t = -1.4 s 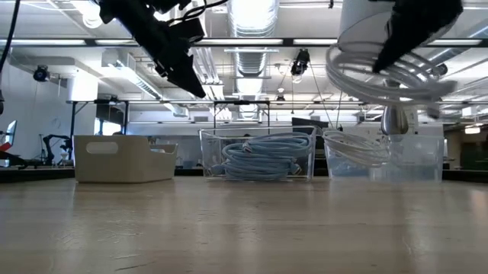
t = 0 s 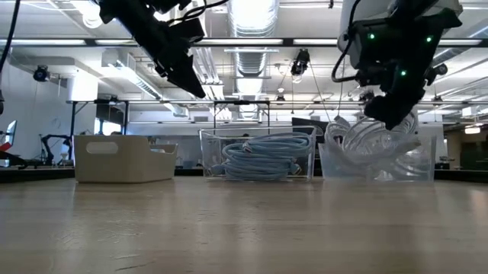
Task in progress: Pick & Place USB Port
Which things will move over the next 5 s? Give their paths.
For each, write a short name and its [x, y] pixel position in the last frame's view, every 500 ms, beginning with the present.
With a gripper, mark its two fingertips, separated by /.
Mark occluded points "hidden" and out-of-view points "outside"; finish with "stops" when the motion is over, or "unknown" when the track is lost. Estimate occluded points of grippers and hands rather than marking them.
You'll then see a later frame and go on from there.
robot's left gripper: [202, 96]/[203, 96] [202, 96]/[203, 96] [202, 76]/[204, 75] [190, 52]/[191, 50] [154, 53]/[154, 50] [136, 63]/[135, 59] [129, 73]/[127, 70] [130, 77]/[128, 73] stops
robot's right gripper: [389, 127]/[392, 123] [389, 112]/[394, 108] [359, 79]/[363, 79] [339, 56]/[335, 61] [362, 41]/[355, 49] [381, 45]/[373, 53] [389, 47]/[380, 55] [388, 68]/[381, 74] [388, 70]/[380, 75] [379, 77]/[374, 81] [379, 78]/[375, 81]

